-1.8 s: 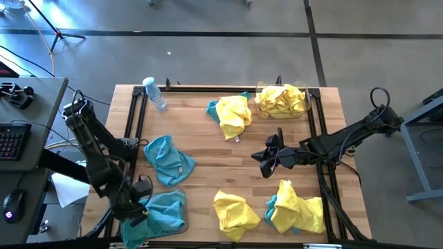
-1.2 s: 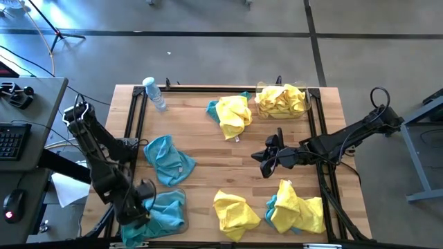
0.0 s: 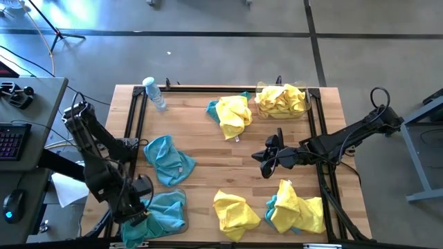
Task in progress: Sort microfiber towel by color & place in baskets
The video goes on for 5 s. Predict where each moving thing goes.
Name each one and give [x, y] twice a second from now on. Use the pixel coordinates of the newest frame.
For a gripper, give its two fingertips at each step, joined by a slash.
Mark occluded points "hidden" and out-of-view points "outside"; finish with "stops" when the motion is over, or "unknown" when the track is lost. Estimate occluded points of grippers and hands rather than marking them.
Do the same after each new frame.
robot's left gripper: [141, 204]/[143, 210] [142, 207]/[145, 214] [142, 215]/[144, 222] [141, 213]/[142, 220] [148, 205]/[150, 212] [166, 208]/[168, 215] [164, 210]/[167, 216] [163, 200]/[166, 207] [167, 173]/[170, 179] [169, 171]/[172, 178] [167, 169]/[170, 176]
robot's right gripper: [252, 156]/[252, 156] [252, 156]/[252, 156] [252, 156]/[252, 156] [252, 154]/[252, 154] [252, 154]/[252, 154] [252, 154]/[252, 154] [252, 154]/[252, 154] [249, 151]/[249, 150] [232, 131]/[236, 127] [233, 123]/[238, 120] [236, 120]/[237, 120]

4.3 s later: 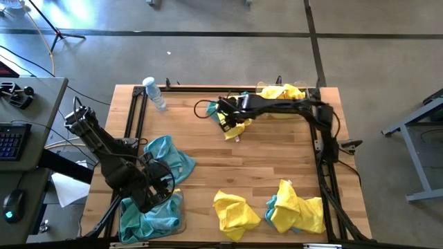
yellow towel: [233, 116] [234, 116] [235, 114] [265, 97] [279, 88] [275, 91] [274, 96] stops
robot's left gripper: [169, 171]/[172, 178] [168, 170]/[171, 177] [168, 167]/[171, 174] [173, 162]/[176, 169] [184, 148]/[188, 154] [190, 141]/[195, 146] [193, 135]/[198, 140] [193, 133]/[198, 137] [193, 133]/[198, 138] [193, 135]/[198, 140] [192, 140]/[195, 145]
robot's right gripper: [231, 122]/[236, 119] [235, 125]/[237, 124] [239, 107]/[239, 107] [278, 75]/[278, 75] [281, 66]/[281, 66] [291, 74]/[291, 74] [275, 93]/[275, 93] [269, 102]/[270, 101] [268, 100]/[272, 98] [280, 93]/[284, 91] [270, 113]/[270, 113]

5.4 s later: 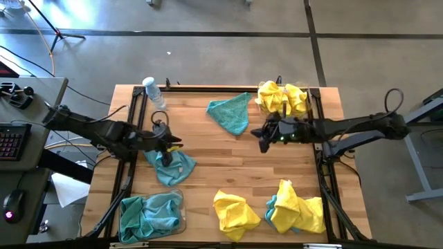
robot's left gripper: [182, 141]/[183, 145] [175, 142]/[175, 143] [179, 144]/[179, 144] [182, 141]/[182, 141] [172, 135]/[172, 135] [202, 135]/[202, 135] [228, 110]/[229, 111] [236, 108]/[239, 111] [233, 113]/[236, 115] [231, 109]/[235, 111] [231, 115]/[234, 116]
robot's right gripper: [251, 132]/[251, 132] [237, 141]/[237, 141] [260, 136]/[260, 136] [257, 144]/[257, 144] stops

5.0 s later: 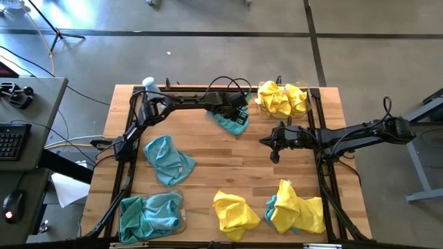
teal towel: [230, 113] [231, 116] [230, 119] [228, 125] [216, 133] [197, 149] [185, 165] [168, 185] [147, 209] [138, 222] [144, 220]
robot's left gripper: [231, 115]/[234, 116] [229, 124]/[230, 124] [227, 126]/[233, 129] [226, 139]/[226, 139] [215, 130]/[215, 130] [186, 142]/[186, 142] [176, 160]/[176, 160] [160, 185]/[160, 185] [136, 213]/[136, 213] [134, 224]/[134, 224] [157, 211]/[157, 211]

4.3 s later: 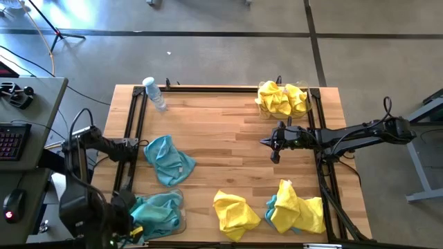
teal towel: [135, 223] [142, 221] [148, 219] stops
robot's left gripper: [131, 224]/[131, 224] [151, 215]/[151, 215] [158, 215]/[158, 215] [162, 216]/[166, 217] [159, 222]/[164, 224] [150, 217]/[155, 219] [158, 204]/[163, 206] [177, 168]/[181, 171] [187, 144]/[191, 147] [185, 131]/[189, 134] [182, 121]/[186, 124]

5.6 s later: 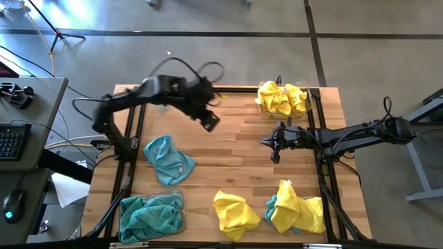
robot's left gripper: [209, 118]/[212, 121] [230, 128]/[233, 131] [235, 138]/[239, 141] [229, 144]/[231, 148] [215, 144]/[218, 148] [209, 145]/[211, 149] [209, 150]/[211, 153] stops
robot's right gripper: [260, 142]/[260, 142] [260, 142]/[260, 142] [260, 142]/[260, 142] [258, 143]/[258, 143] [269, 143]/[269, 143] [297, 189]/[301, 187] [291, 205]/[301, 203] [292, 202]/[292, 202] [294, 205]/[297, 205] [290, 207]/[300, 205] [292, 207]/[293, 207]

